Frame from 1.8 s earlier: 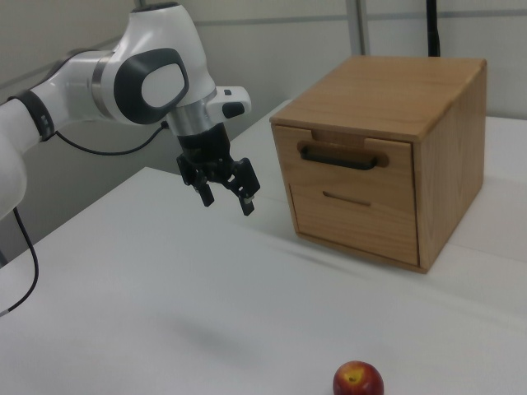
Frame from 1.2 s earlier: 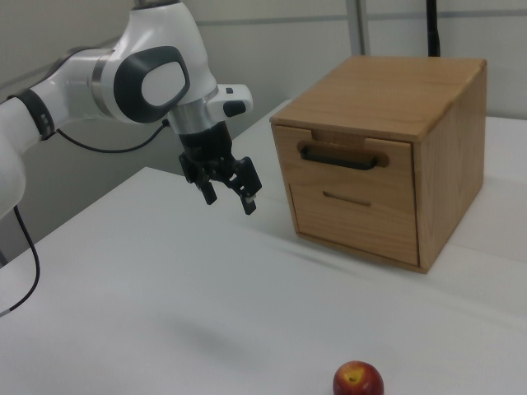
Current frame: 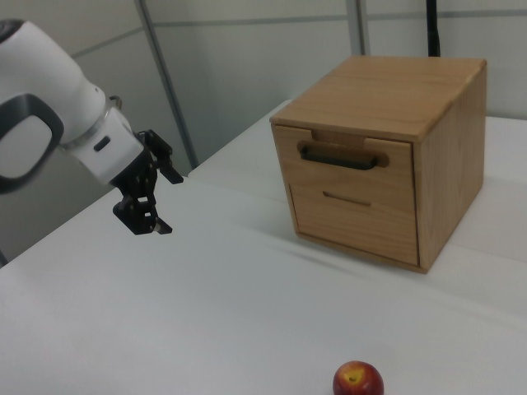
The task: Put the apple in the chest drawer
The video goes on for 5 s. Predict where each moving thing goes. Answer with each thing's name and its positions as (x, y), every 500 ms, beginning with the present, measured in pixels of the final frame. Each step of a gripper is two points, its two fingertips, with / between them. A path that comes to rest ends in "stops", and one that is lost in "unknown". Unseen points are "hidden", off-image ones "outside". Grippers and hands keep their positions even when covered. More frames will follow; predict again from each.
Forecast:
wooden drawer with black handle: (346, 167) (346, 167) (346, 167) (346, 167) (346, 167) (344, 169) (342, 170) (327, 183) (309, 199) (300, 207) (296, 210)
gripper: (168, 229)/(179, 183) (176, 216)/(197, 169) (239, 193)/(254, 148) (290, 185)/(301, 142) (319, 183)/(324, 146) (325, 168)/(327, 155) (324, 166)/(325, 159) (294, 189)/(296, 182) (255, 214)/(258, 207) (235, 232)/(238, 225) (229, 212)/(237, 191)

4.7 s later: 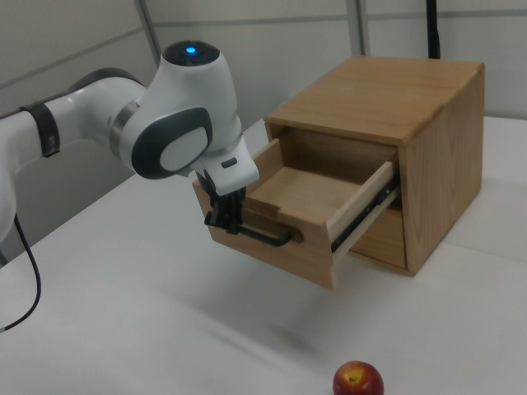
red apple: (358, 384) (358, 384) (358, 384) (358, 384) (358, 384) (358, 384) (357, 386) (354, 388) (355, 368) (361, 310) (367, 251)
gripper: (234, 231)/(238, 224) (225, 200)/(233, 169) (277, 225)/(289, 176) (321, 300)/(356, 253) (339, 356)/(378, 321) (347, 380)/(379, 345) outside/(367, 371) outside/(371, 374) outside/(368, 378) outside/(376, 372) (374, 317)/(394, 275)

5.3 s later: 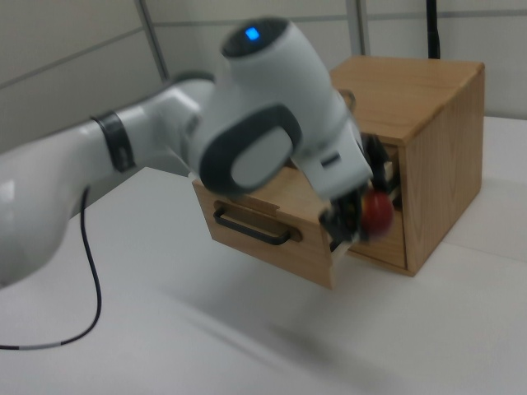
red apple: (371, 214) (342, 188) (312, 161) (307, 175) (302, 186) (302, 186) (305, 185) (308, 184) (310, 183) (310, 183) (323, 171)
wooden drawer with black handle: (296, 210) (296, 210) (296, 210) (296, 210) (296, 210) (296, 210) (296, 210) (296, 210) (296, 210) (296, 210) (308, 201)
gripper: (364, 238)/(384, 193) (313, 165)/(321, 123) (318, 181)/(319, 144) (310, 200)/(307, 168) (313, 197)/(310, 161) (300, 170)/(297, 131) (237, 173)/(225, 142) (222, 211)/(194, 197) (221, 231)/(210, 227) (227, 238)/(227, 238) (251, 233)/(251, 233)

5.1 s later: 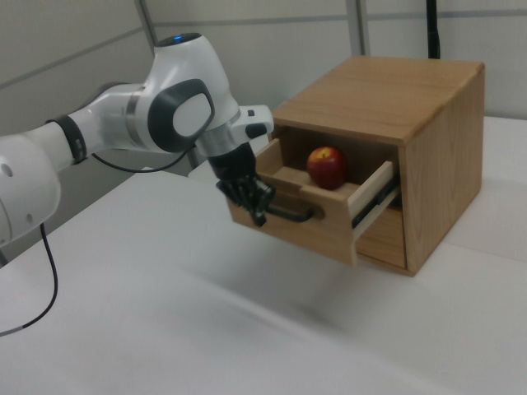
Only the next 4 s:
wooden drawer with black handle: (312, 198) (322, 186) (332, 173) (337, 168) stops
gripper: (261, 225)/(261, 225) (311, 179)/(311, 179) (328, 174)/(328, 174) (310, 188)/(310, 188) (250, 208)/(249, 208) (248, 206)/(232, 201) (251, 208)/(219, 198) (250, 208)/(218, 197) (247, 207)/(215, 196)

